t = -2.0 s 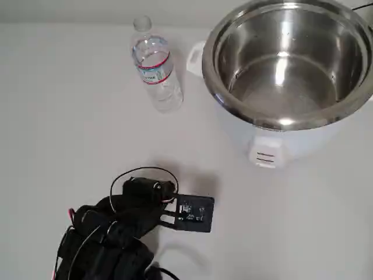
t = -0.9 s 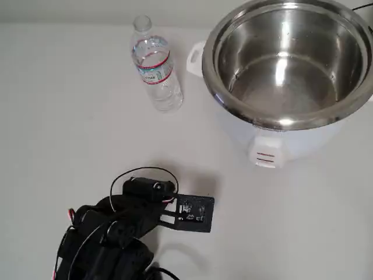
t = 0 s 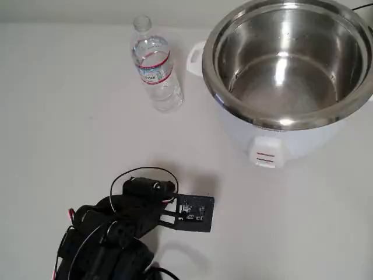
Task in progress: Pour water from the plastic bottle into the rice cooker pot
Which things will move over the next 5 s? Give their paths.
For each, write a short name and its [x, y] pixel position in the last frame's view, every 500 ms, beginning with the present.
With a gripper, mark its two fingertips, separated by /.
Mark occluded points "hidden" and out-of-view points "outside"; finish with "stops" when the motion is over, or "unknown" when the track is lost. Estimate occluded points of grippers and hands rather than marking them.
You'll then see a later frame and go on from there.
clear plastic water bottle: [156, 67] [156, 67] [156, 67] [156, 67] [156, 67] [161, 64] [166, 59] [174, 44] [193, 17] [215, 7] [231, 8]
gripper: [173, 190]/[173, 190] [133, 181]/[129, 178] [139, 124]/[100, 121] [167, 90]/[124, 85] [179, 76]/[137, 72] [183, 71]/[146, 68] [182, 67]/[170, 66] [163, 39]/[150, 38] [164, 12]/[150, 4] outside outside

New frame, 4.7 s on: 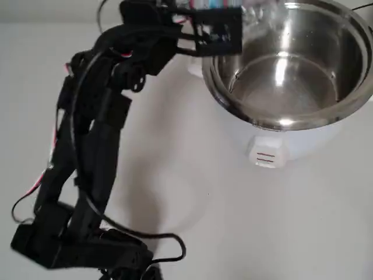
clear plastic water bottle: [223, 6] [235, 9] [247, 12] [253, 16] [255, 18] [255, 21] [253, 25] [252, 26] hidden hidden hidden

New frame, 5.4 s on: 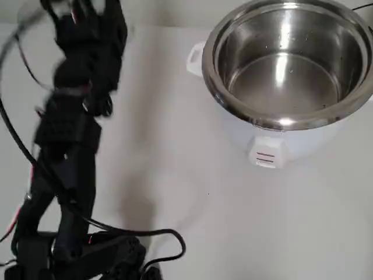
clear plastic water bottle: [104, 2] [133, 50] [146, 64] [163, 55] [160, 59] [158, 61] stops
gripper: outside [148, 63]/[137, 63] [164, 72]/[145, 71] [186, 68]/[153, 66] [173, 74]/[138, 71] [174, 77]/[138, 73] [177, 79]/[139, 72] [172, 86]/[134, 65] [178, 134]/[171, 110] [177, 186]/[177, 183] [176, 191]/[176, 191]

